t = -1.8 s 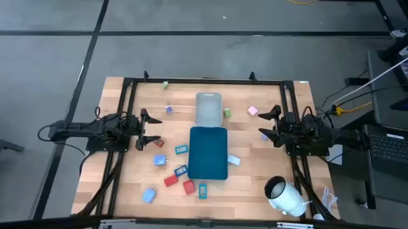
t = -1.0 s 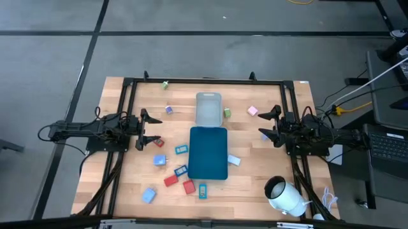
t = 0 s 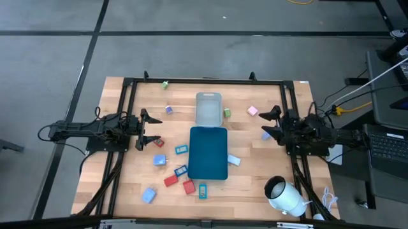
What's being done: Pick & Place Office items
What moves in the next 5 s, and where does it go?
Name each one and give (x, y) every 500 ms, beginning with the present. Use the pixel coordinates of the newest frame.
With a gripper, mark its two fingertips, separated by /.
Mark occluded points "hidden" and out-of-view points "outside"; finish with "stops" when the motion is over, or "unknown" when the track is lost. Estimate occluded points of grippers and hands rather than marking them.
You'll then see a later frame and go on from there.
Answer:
robot's left gripper: (163, 123)/(161, 137) (152, 110)/(145, 121) (120, 94)/(106, 106) (132, 56)/(140, 70) (132, 46)/(140, 59) (154, 65)/(163, 79) (146, 75)/(155, 89) (149, 109)/(161, 116) (159, 109)/(171, 106) (168, 108)/(179, 104) (163, 111)/(174, 108)
robot's right gripper: (262, 127)/(259, 115) (304, 118)/(292, 104) (310, 136)/(298, 113) (322, 127)/(302, 102) (348, 165)/(330, 146) (319, 152)/(292, 132) (248, 118)/(247, 104) (238, 119)/(242, 109) (241, 112)/(249, 106) (246, 119)/(254, 112) (254, 110)/(261, 103)

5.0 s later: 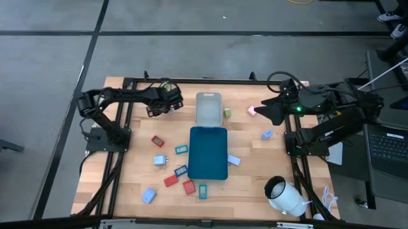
small purple charger: (169, 109) hidden hidden hidden (200, 140) (204, 144) (206, 149) stops
robot's left gripper: (163, 111)/(174, 108) (165, 112)/(175, 108) (169, 112)/(173, 110) (191, 130)/(194, 131) (203, 142)/(205, 146) (203, 140)/(206, 147) (172, 157)/(174, 165) (148, 156)/(150, 165) (157, 154)/(156, 168) (157, 153)/(157, 166) (158, 151)/(158, 165)
robot's right gripper: (254, 110)/(261, 103) (254, 109)/(262, 101) (254, 108)/(262, 101) (258, 101)/(265, 95) (263, 89)/(268, 85) (263, 92)/(268, 87) (263, 93)/(268, 88) (264, 89)/(267, 85) (264, 90)/(266, 86) (265, 93)/(267, 88) (265, 93)/(267, 88)

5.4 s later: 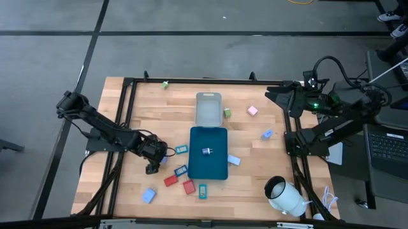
small purple charger: (207, 151) (207, 151) (207, 151) (207, 151) hidden hidden hidden (200, 137) stops
wide light blue charger: (161, 160) hidden hidden (200, 153) (205, 159) (210, 165) stops
robot's left gripper: (160, 152)/(160, 165) (161, 154)/(162, 165) (178, 156)/(179, 164) (198, 150)/(198, 158) (203, 146)/(203, 156) (188, 155)/(187, 165) (145, 183)/(150, 192) (142, 191)/(153, 196) (143, 192)/(153, 199) (145, 192)/(154, 199) (158, 185)/(164, 191)

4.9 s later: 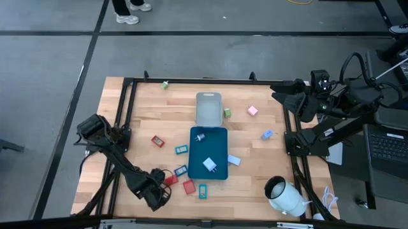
light blue charger: hidden hidden (194, 148) (198, 152) (197, 161) stops
robot's left gripper: (154, 188)/(160, 193) (178, 163)/(183, 170) (196, 146)/(196, 155) (201, 143)/(201, 152) (201, 142)/(202, 151) (180, 179)/(179, 189) (182, 188)/(191, 189) (190, 191)/(199, 190) (180, 189)/(190, 189) (178, 185)/(187, 185) (175, 181)/(184, 181)
robot's right gripper: (272, 94)/(270, 87) (273, 92)/(271, 84) (274, 91)/(272, 82) (274, 90)/(272, 81) (274, 90)/(272, 81) (272, 93)/(270, 84) (272, 94)/(269, 86) (278, 108)/(269, 96) (279, 108)/(270, 96) (279, 107)/(269, 95) (281, 111)/(270, 98)

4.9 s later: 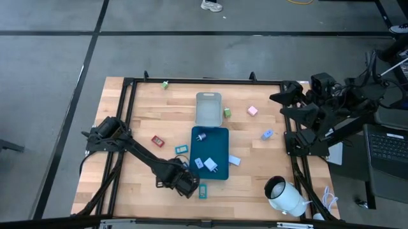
red charger: hidden hidden (180, 167) (199, 142) (201, 137) (200, 145) (202, 150) stops
robot's left gripper: (177, 181)/(186, 180) (174, 182)/(180, 182) (177, 174)/(182, 175) (196, 144)/(200, 147) (198, 137)/(200, 141) (197, 134)/(201, 141) (190, 103)/(198, 109) (168, 103)/(176, 109) (159, 76)/(168, 81) (160, 75)/(170, 80) (160, 81)/(170, 86)
robot's right gripper: (280, 111)/(270, 98) (282, 111)/(271, 98) (279, 110)/(268, 97) (275, 103)/(268, 90) (274, 98)/(269, 85) (274, 92)/(271, 80) (274, 85)/(273, 75) (275, 92)/(275, 84) (278, 86)/(278, 78) stops

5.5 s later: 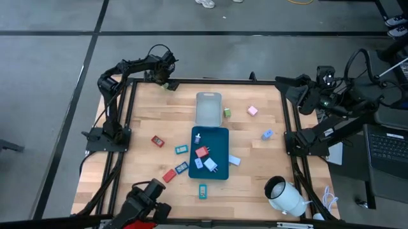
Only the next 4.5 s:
small light green charger: (165, 85) hidden hidden (197, 135) (201, 135) (206, 134) (211, 139) (215, 142) stops
robot's left gripper: (162, 85)/(171, 89) (164, 86)/(168, 87) (169, 100)/(172, 102) (183, 133)/(184, 137) (203, 134)/(204, 139) (205, 134)/(205, 139) (205, 131)/(206, 139) (184, 108)/(189, 117) (167, 100)/(174, 108) (168, 101)/(175, 109)
robot's right gripper: (275, 84)/(275, 78) (275, 85)/(275, 78) (274, 88)/(274, 80) (275, 91)/(276, 82) (273, 99)/(272, 88) (267, 109)/(269, 97) (266, 113)/(269, 102) (262, 121)/(271, 118) (248, 117)/(260, 115) (234, 113)/(246, 110)

